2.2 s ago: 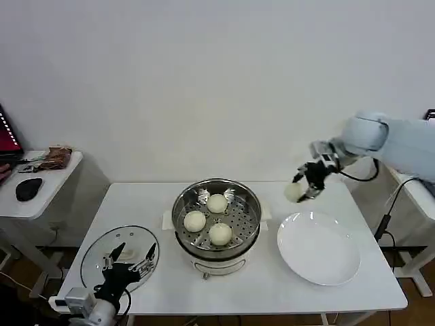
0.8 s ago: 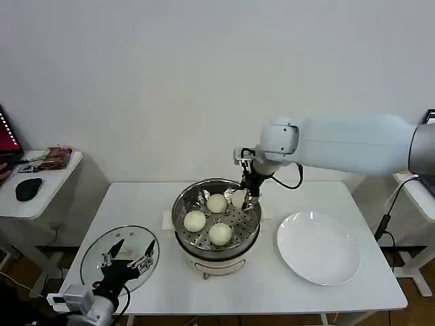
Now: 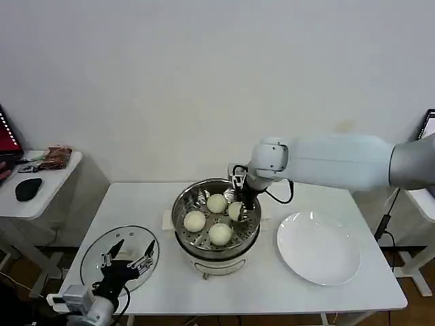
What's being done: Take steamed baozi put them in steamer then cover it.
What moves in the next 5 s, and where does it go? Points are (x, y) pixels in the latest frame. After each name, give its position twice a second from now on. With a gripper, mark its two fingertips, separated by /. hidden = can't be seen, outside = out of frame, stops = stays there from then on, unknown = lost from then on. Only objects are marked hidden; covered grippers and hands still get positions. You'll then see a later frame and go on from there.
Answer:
robot's left gripper: (125, 235)/(152, 236) (123, 236)/(150, 236) (121, 237)/(148, 237) (114, 234)/(141, 233) (105, 232)/(133, 229) (95, 229)/(122, 228) (92, 237)/(121, 239) (82, 243)/(108, 254) (92, 249)/(109, 264) (98, 250)/(109, 265) (104, 246)/(114, 261)
robot's right gripper: (236, 222)/(235, 205) (237, 227)/(236, 206) (232, 216)/(232, 194) (235, 197)/(241, 175) (256, 171)/(272, 154) (271, 162)/(293, 151) (304, 187)/(329, 181) (317, 209)/(344, 204) (326, 220)/(352, 216) (325, 225)/(351, 221) (325, 227)/(351, 223)

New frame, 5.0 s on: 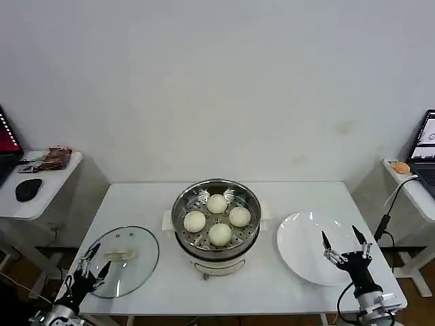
glass lid with cream handle: (120, 261) (120, 261) (123, 257) (127, 253) (127, 252) (127, 250) (120, 236) (114, 217) (115, 202) (131, 196) (153, 196)
robot's left gripper: (104, 246)/(114, 261) (110, 241)/(118, 256) (118, 235)/(124, 247) (124, 232)/(129, 243) (127, 233)/(130, 238) (129, 235)/(130, 236) (121, 222)/(122, 224) (113, 198)/(114, 200) (115, 184)/(116, 185) (132, 175)/(133, 176) (155, 176)/(156, 177)
robot's right gripper: (325, 227)/(351, 223) (324, 231)/(350, 226) (324, 231)/(349, 227) (325, 233)/(351, 228) (323, 237)/(349, 232) (325, 236)/(351, 231) (325, 234)/(352, 229) (329, 233)/(356, 227) (330, 233)/(357, 227) (333, 233)/(361, 228) (334, 234)/(361, 228)

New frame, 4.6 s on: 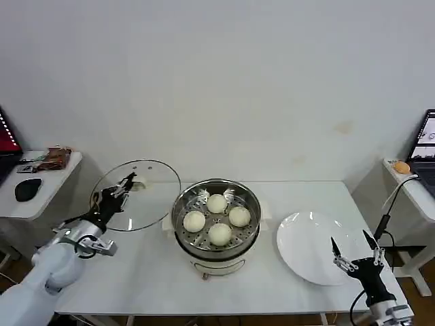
glass lid with cream handle: (135, 196) (157, 196) (178, 198) (197, 205) (208, 208) (215, 211) (216, 213) stops
robot's left gripper: (137, 176)/(138, 177) (160, 176)/(160, 177) (181, 177)/(181, 178) (201, 184)/(201, 185) (212, 188)/(212, 189) (220, 189)/(220, 190) (221, 191)/(221, 192) (222, 193)/(222, 194) (222, 185)/(223, 203) (215, 184)/(219, 202) (194, 173)/(213, 194)

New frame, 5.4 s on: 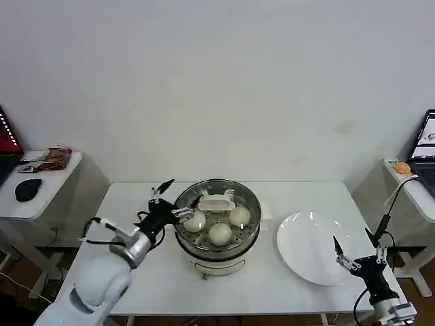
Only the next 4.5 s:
robot's left gripper: (178, 177)/(202, 190) (137, 190)/(161, 196) (124, 215)/(148, 221) (122, 226)/(146, 231) (123, 227)/(147, 232) stops
robot's right gripper: (336, 232)/(364, 226) (336, 234)/(363, 227) (337, 238)/(363, 234) (336, 245)/(360, 243) (337, 245)/(360, 243) (341, 245)/(365, 244) (340, 246)/(364, 246) (334, 246)/(358, 244) (329, 245)/(353, 244) (326, 247)/(350, 245)

